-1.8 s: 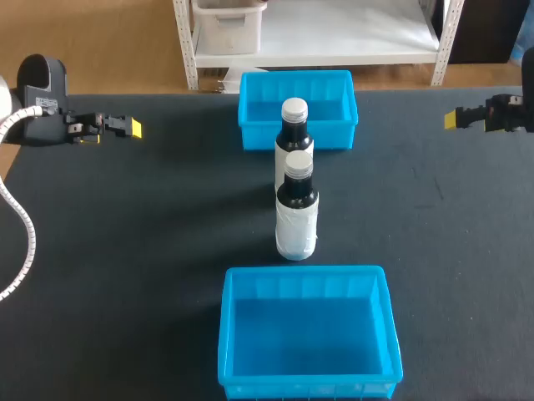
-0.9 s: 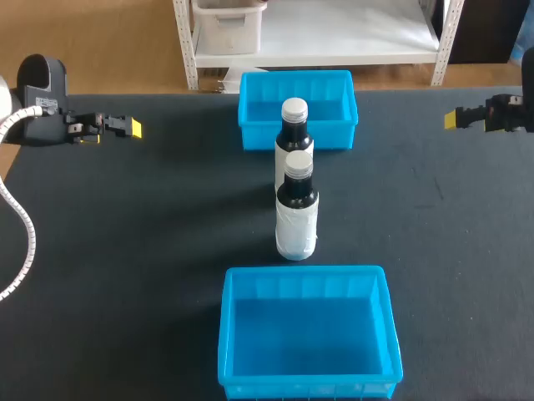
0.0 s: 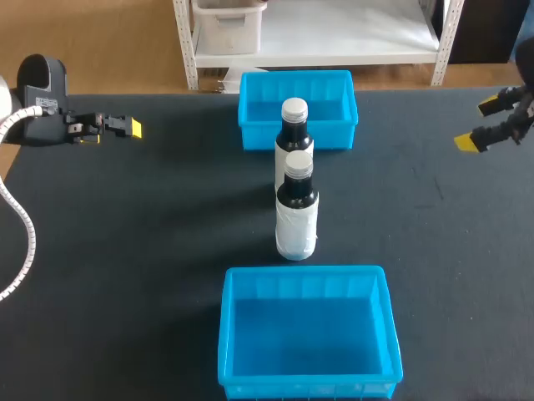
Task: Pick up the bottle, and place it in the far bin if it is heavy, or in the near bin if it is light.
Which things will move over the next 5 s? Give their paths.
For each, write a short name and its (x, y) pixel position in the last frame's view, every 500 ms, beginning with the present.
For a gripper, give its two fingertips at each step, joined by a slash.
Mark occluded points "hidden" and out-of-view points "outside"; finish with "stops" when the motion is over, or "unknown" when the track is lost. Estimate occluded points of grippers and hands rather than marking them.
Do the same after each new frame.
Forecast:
dark bottle with white label and cap: (297, 208) (297, 208) (297, 208) (297, 208) (297, 208) (297, 208) (297, 208) (297, 208) (297, 208) (302, 204) (309, 199)
robot's right gripper: (459, 144)/(481, 112) (456, 153)/(457, 108) (421, 179)/(414, 134) (369, 187)/(361, 144) (335, 194)/(326, 153) (321, 196)/(315, 158) (303, 201)/(297, 163) (291, 202)/(287, 164) (289, 201)/(286, 169) (290, 194)/(288, 177) (298, 186)/(297, 167)

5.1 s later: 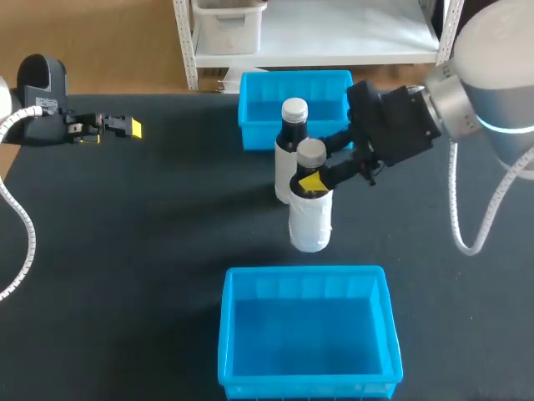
dark bottle with white label and cap: (310, 198) (340, 190) (387, 175) (407, 131) (427, 87) (395, 56) (349, 46) (316, 49) (286, 56) (274, 66) (270, 76)
robot's right gripper: (302, 183)/(301, 164) (333, 175)/(332, 155) (383, 158)/(381, 138) (436, 116)/(435, 97) (435, 72)/(432, 54) (392, 33)/(390, 17) (341, 23)/(341, 10) (300, 27)/(300, 13) (274, 38)/(276, 24) (260, 51)/(264, 37) (261, 59)/(266, 46)

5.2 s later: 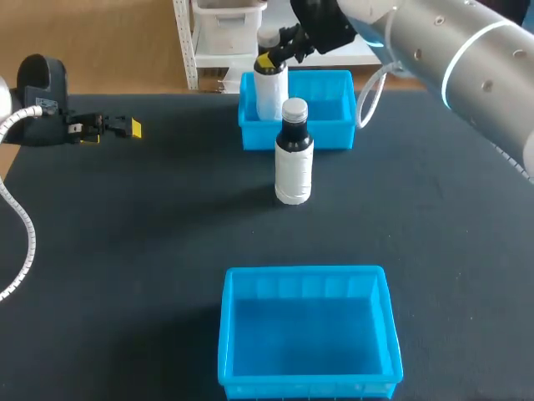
robot's right gripper: (260, 61)/(265, 49) (259, 66)/(265, 54) (258, 68)/(265, 54) (271, 73)/(284, 48) (319, 75)/(322, 55) (359, 75)/(355, 55) (368, 90)/(358, 69) (343, 121)/(337, 96) (321, 134)/(323, 105) (307, 143)/(310, 112) (289, 145)/(291, 115)

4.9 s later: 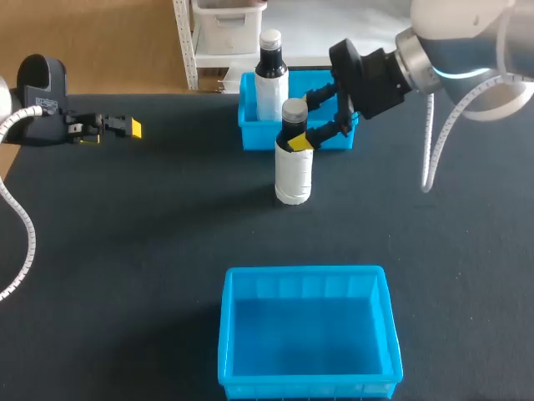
dark bottle with white label and cap: (294, 154) (294, 154) (294, 153) (296, 152) (314, 141) (340, 122) (376, 100) (405, 72) (390, 50) (360, 47) (333, 47)
robot's right gripper: (292, 145)/(294, 115) (285, 145)/(287, 116) (286, 140)/(287, 123) (286, 137)/(287, 123) (295, 124)/(295, 110) (324, 103)/(325, 88) (371, 80)/(371, 65) (405, 53)/(404, 38) (385, 25)/(385, 11) (343, 19)/(345, 6) (324, 27)/(326, 15)

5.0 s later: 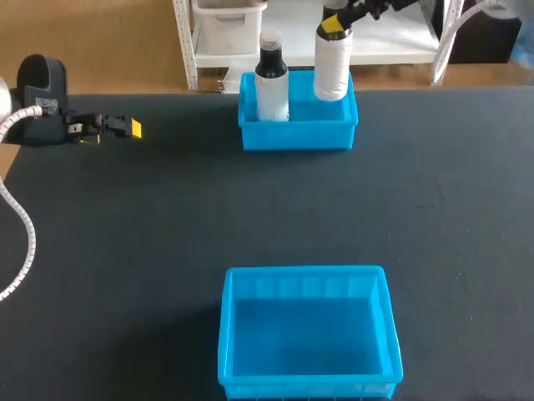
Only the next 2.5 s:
dark bottle with white label and cap: (333, 47) (325, 56) (321, 67) (320, 74) (321, 79) (321, 80)
robot's right gripper: (324, 27)/(326, 15) (315, 40)/(319, 27) (311, 50)/(315, 38) (311, 58)/(315, 46) (311, 62)/(315, 50) (310, 69)/(320, 45)

